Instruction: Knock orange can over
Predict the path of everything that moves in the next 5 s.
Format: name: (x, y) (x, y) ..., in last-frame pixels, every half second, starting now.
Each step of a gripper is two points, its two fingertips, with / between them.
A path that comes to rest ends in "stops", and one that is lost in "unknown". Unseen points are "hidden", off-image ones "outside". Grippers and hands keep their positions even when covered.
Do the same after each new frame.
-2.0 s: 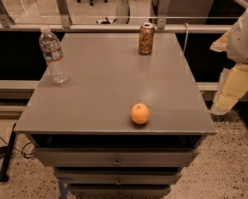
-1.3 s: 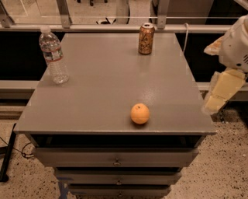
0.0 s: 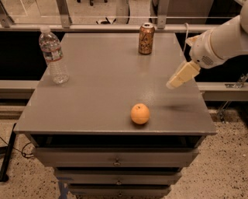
orange soda can: (146, 39) (146, 39) (146, 39) (146, 39) (146, 39) (146, 39) (146, 39) (147, 38) (148, 38) (143, 37) (136, 38)
robot gripper: (169, 86)/(186, 41) (164, 81)/(184, 39) (159, 76)/(183, 37) (148, 69)/(175, 35) (140, 61)/(169, 32) (134, 54)/(164, 31) (130, 49)/(160, 31) (135, 45)/(156, 33) (140, 42)/(152, 34) (136, 42)/(147, 34) (129, 43)/(140, 34)

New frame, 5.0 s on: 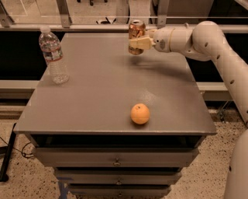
orange soda can: (136, 38) (138, 48) (139, 58) (142, 66) (150, 68) (152, 68) (152, 67) (151, 64) (146, 57) (145, 56) (142, 57)
robot gripper: (129, 43)/(140, 34) (132, 56)/(140, 43) (136, 68)/(139, 51) (141, 77)/(141, 58) (150, 80)/(146, 60) (153, 79)/(147, 60) (154, 78)/(146, 59) (154, 74)/(143, 56) (153, 66)/(136, 52) (157, 66)/(134, 48) (170, 68)/(129, 36)

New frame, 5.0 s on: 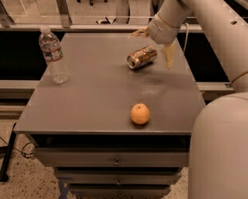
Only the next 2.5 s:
robot gripper: (170, 68)/(129, 36) (170, 68)/(128, 37) (169, 69)/(133, 34) (171, 69)/(146, 29) (175, 65)/(166, 26) (179, 61)/(187, 23)

